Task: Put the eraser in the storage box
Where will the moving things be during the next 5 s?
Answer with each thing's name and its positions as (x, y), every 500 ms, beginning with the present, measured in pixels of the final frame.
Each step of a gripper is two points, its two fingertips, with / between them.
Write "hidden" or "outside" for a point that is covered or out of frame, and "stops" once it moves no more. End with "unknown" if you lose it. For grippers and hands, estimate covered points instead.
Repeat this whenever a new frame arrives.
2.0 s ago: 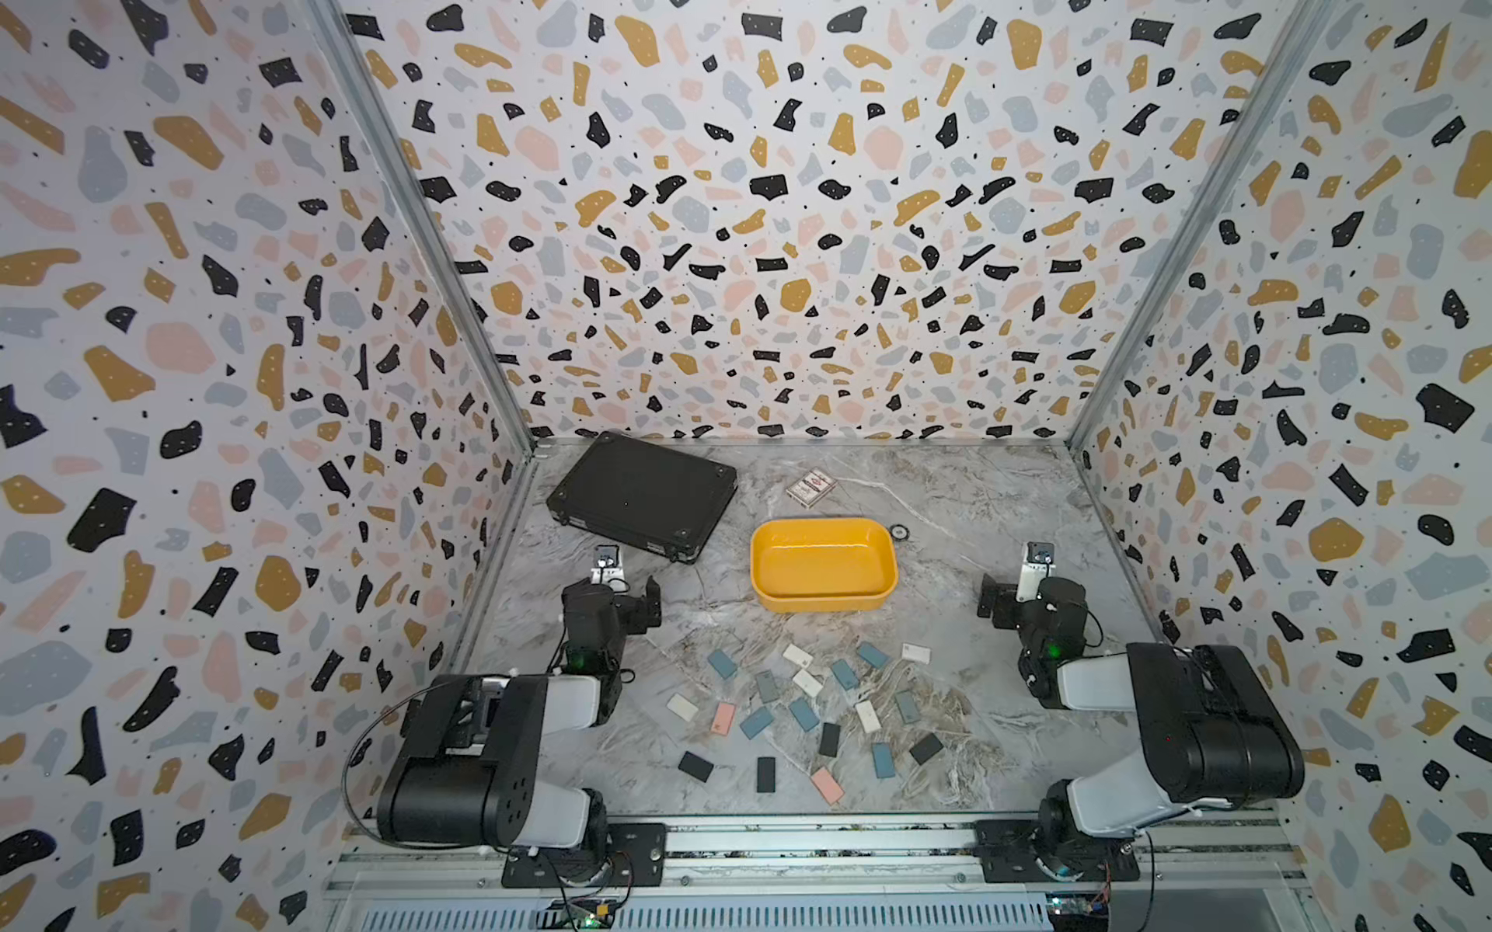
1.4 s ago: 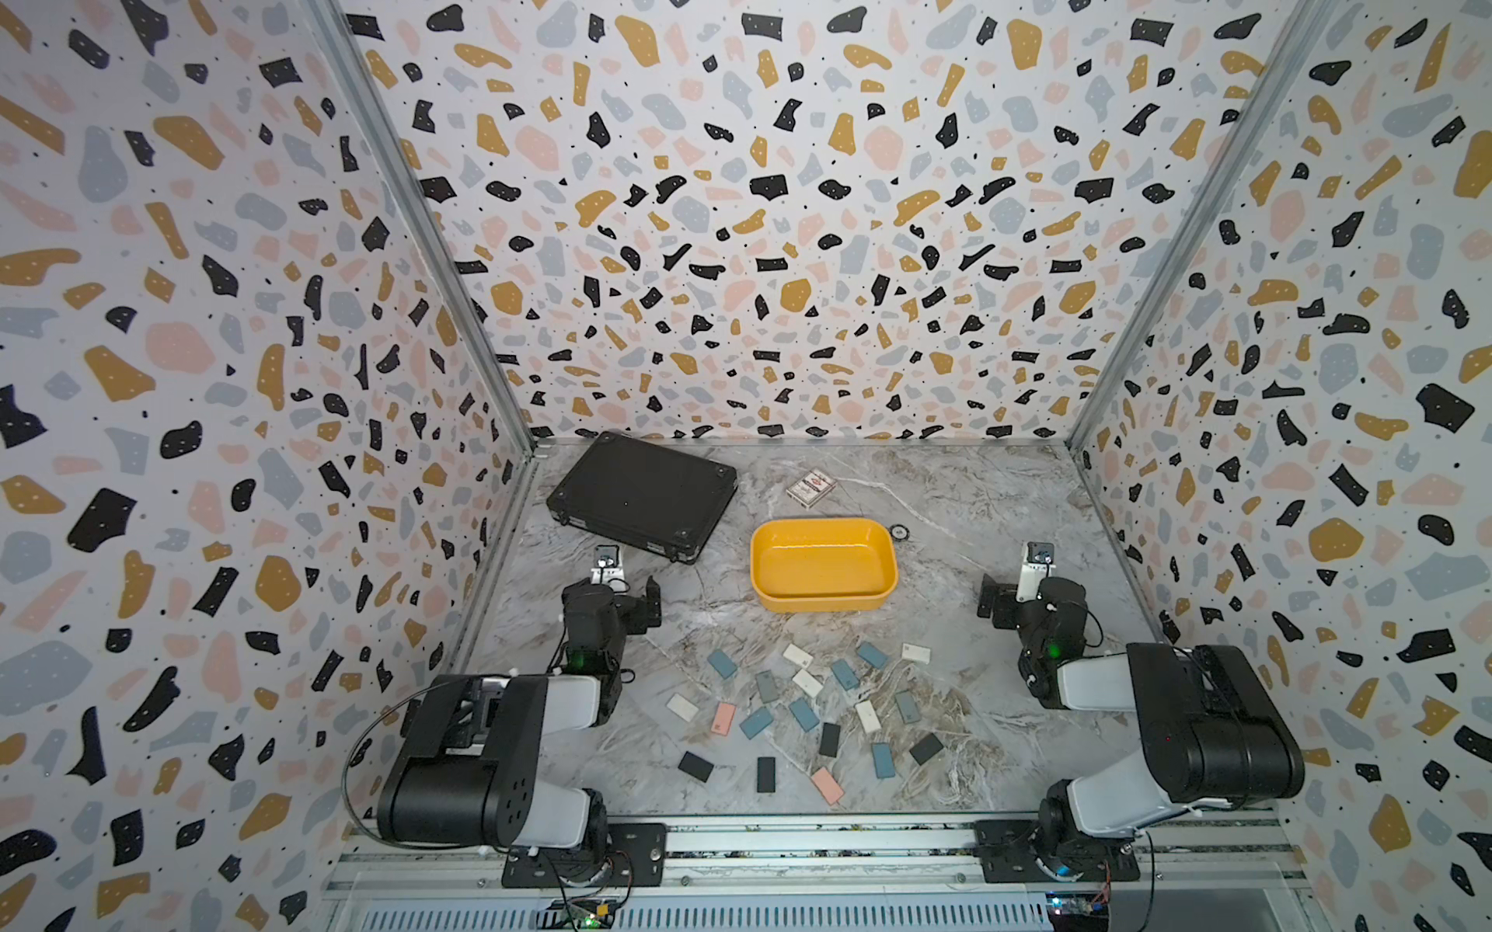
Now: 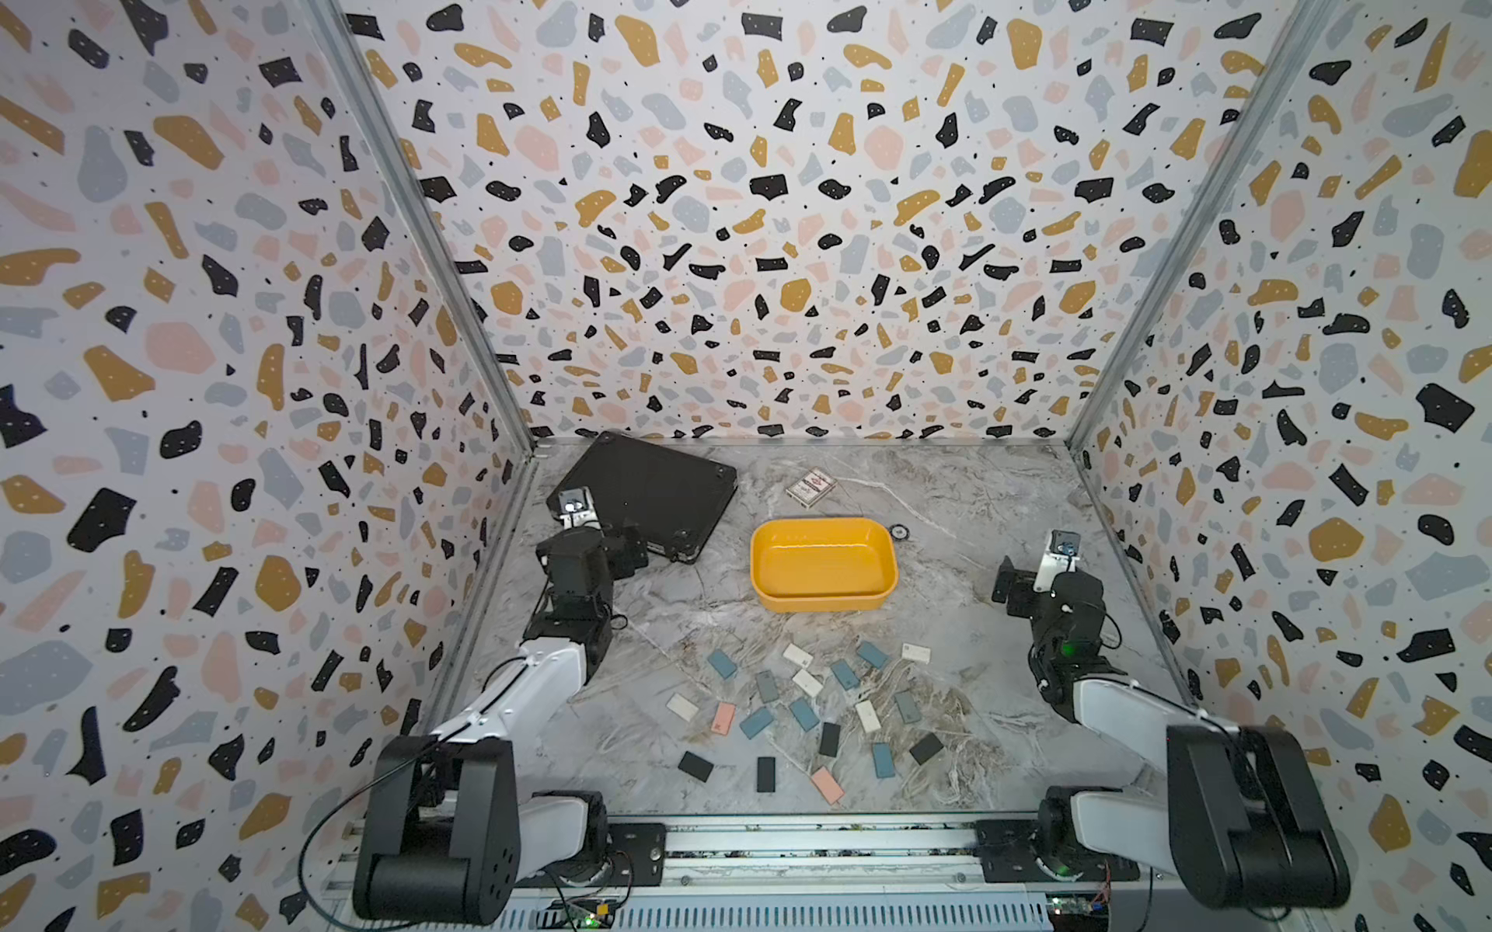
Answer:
robot's left gripper: (564, 536)/(626, 522) (552, 548)/(609, 516) (614, 620)/(674, 600) (634, 697)/(693, 677) (667, 684)/(722, 664) (694, 670)/(746, 653) (713, 661)/(764, 646) (700, 663)/(754, 653) (696, 670)/(746, 662) (714, 666)/(733, 663) (714, 665)/(731, 662)
robot's right gripper: (1010, 560)/(1071, 572) (1017, 472)/(1062, 494) (985, 568)/(1040, 592) (977, 606)/(1032, 629) stops

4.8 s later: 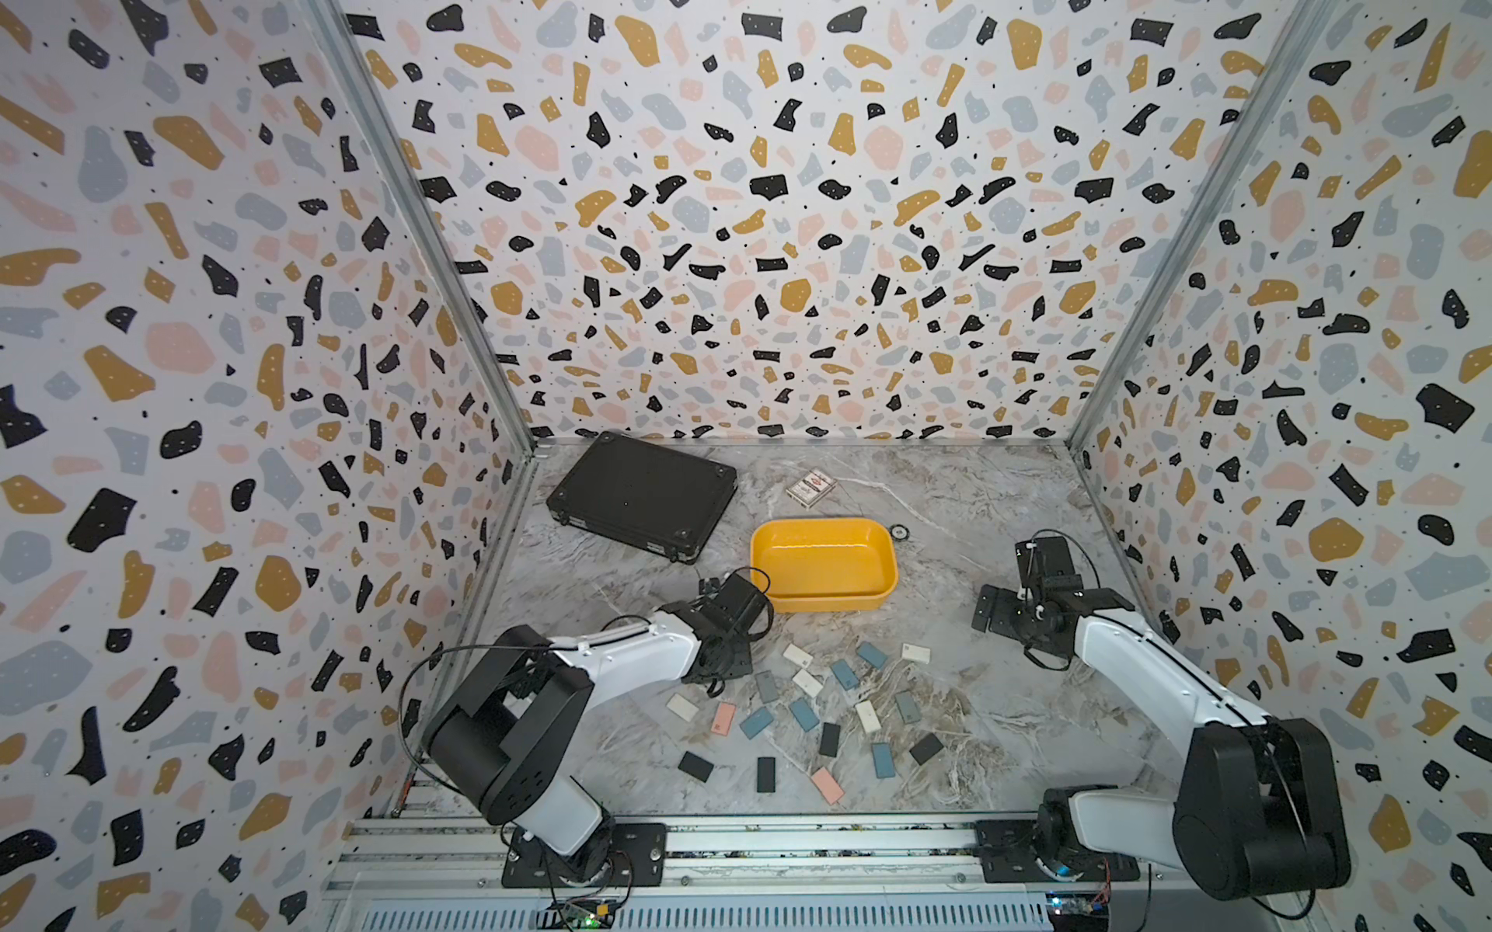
robot's left gripper: (715, 665)/(733, 663) (703, 657)/(720, 656) (733, 590)/(751, 590) (765, 565)/(782, 566) (773, 549)/(790, 550) (753, 540)/(793, 542) (682, 606)/(735, 603) (651, 713)/(702, 695) (658, 735)/(708, 713) (670, 725)/(718, 704) (681, 703)/(729, 688)

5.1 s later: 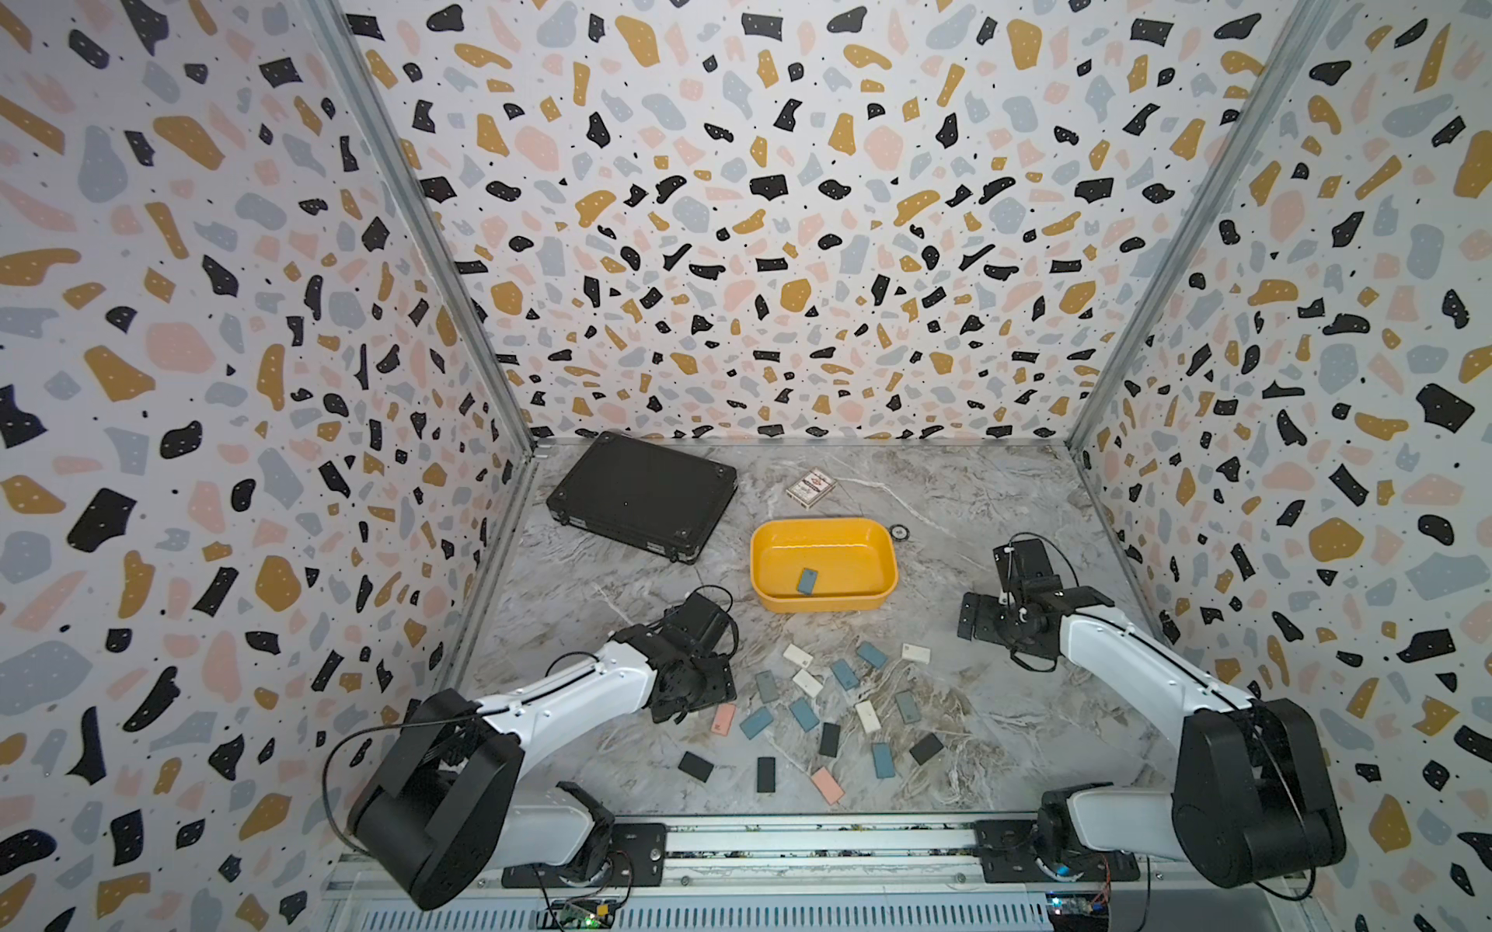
robot's left gripper: (678, 702)/(725, 688) (667, 703)/(710, 693) (668, 708)/(701, 701) (680, 704)/(697, 701) (685, 692)/(697, 691) (727, 606)/(742, 606) (771, 549)/(785, 550) (779, 537)/(793, 538) (776, 547)/(791, 548) stops

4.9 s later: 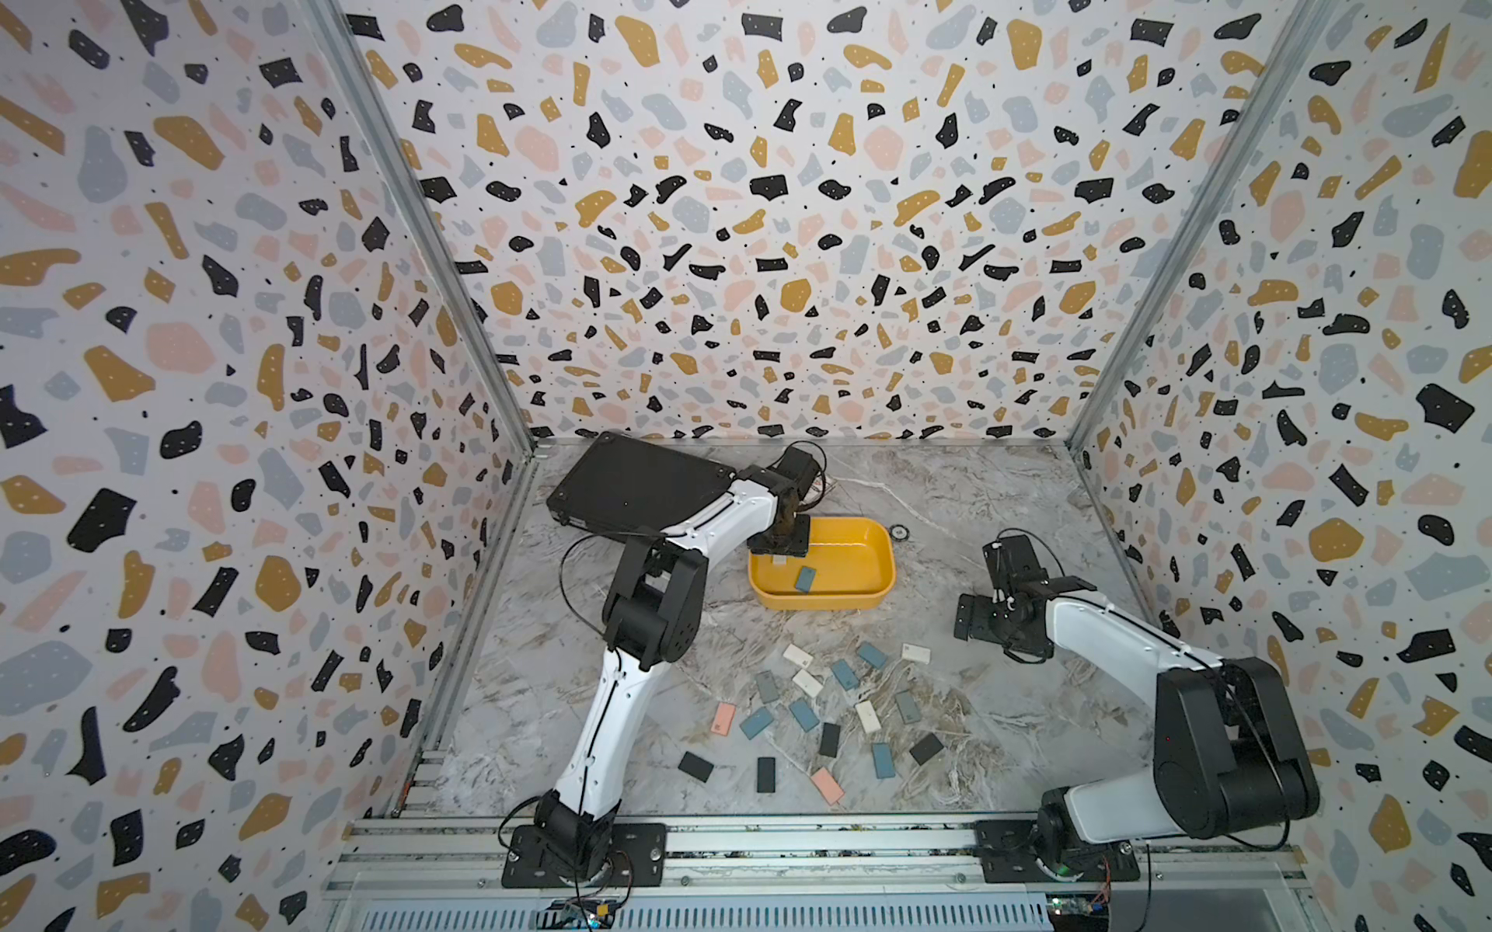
robot's left gripper: (772, 548)/(799, 550) (762, 509)/(803, 512) (682, 592)/(732, 598) (683, 669)/(729, 673) (691, 698)/(736, 704) (694, 709)/(737, 716) (697, 716)/(731, 723) (706, 716)/(725, 720) (711, 708)/(727, 712) (726, 667)/(743, 671) (759, 610)/(777, 615)

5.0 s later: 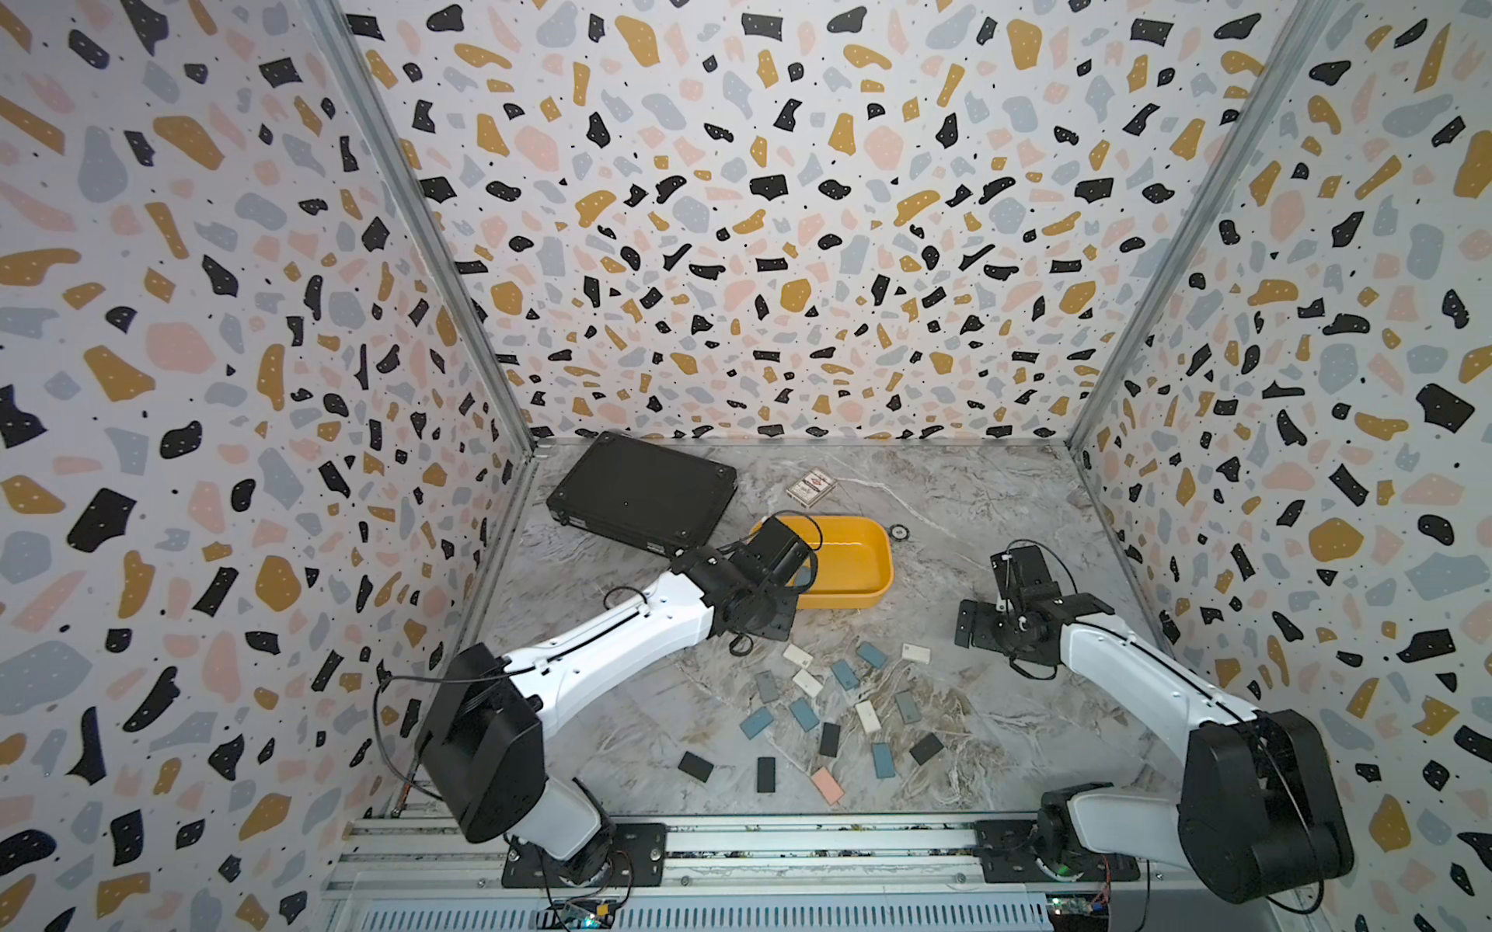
robot's left gripper: (759, 610)/(777, 615) (777, 552)/(794, 555) (788, 530)/(804, 532) (791, 530)/(807, 532) (798, 533)/(813, 535) (798, 544)/(814, 546) (795, 547)/(816, 549) (791, 519)/(826, 523) (765, 494)/(810, 498) (704, 582)/(753, 584) (680, 662)/(729, 666)

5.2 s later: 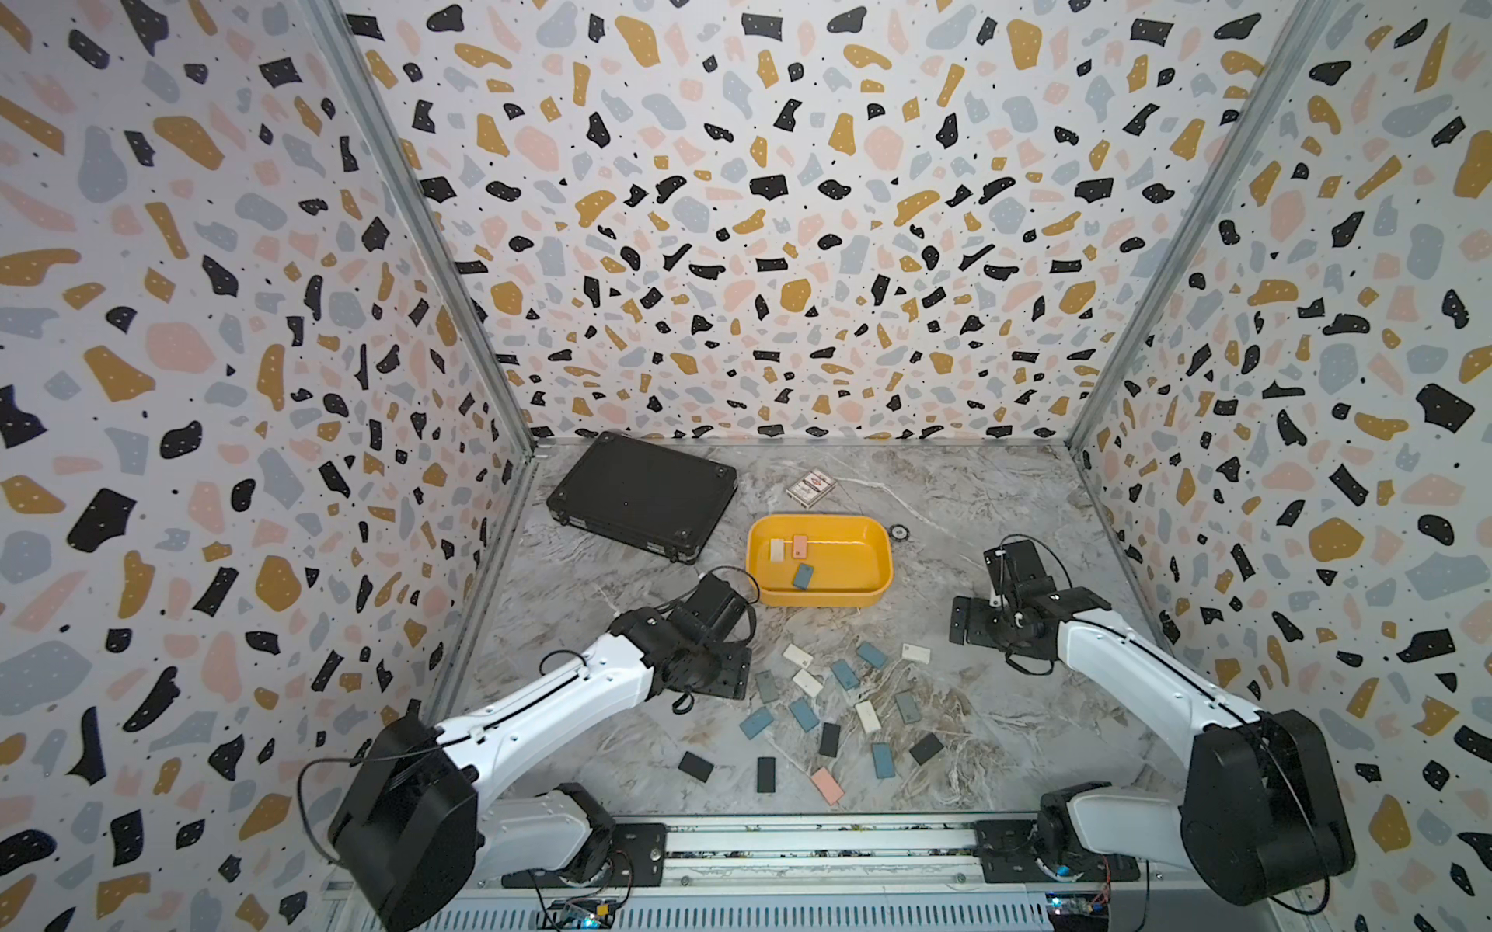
grey eraser: (767, 685) (767, 685) hidden hidden hidden hidden hidden (790, 634) (790, 634) hidden hidden
robot's left gripper: (695, 669)/(743, 676) (718, 677)/(764, 683) (738, 676)/(782, 680) (749, 684)/(786, 687) (759, 686)/(781, 688) (754, 678)/(771, 681) (765, 639)/(783, 643) (802, 580)/(820, 585) (772, 609)/(805, 620) (760, 675)/(796, 686) (732, 703)/(769, 717)

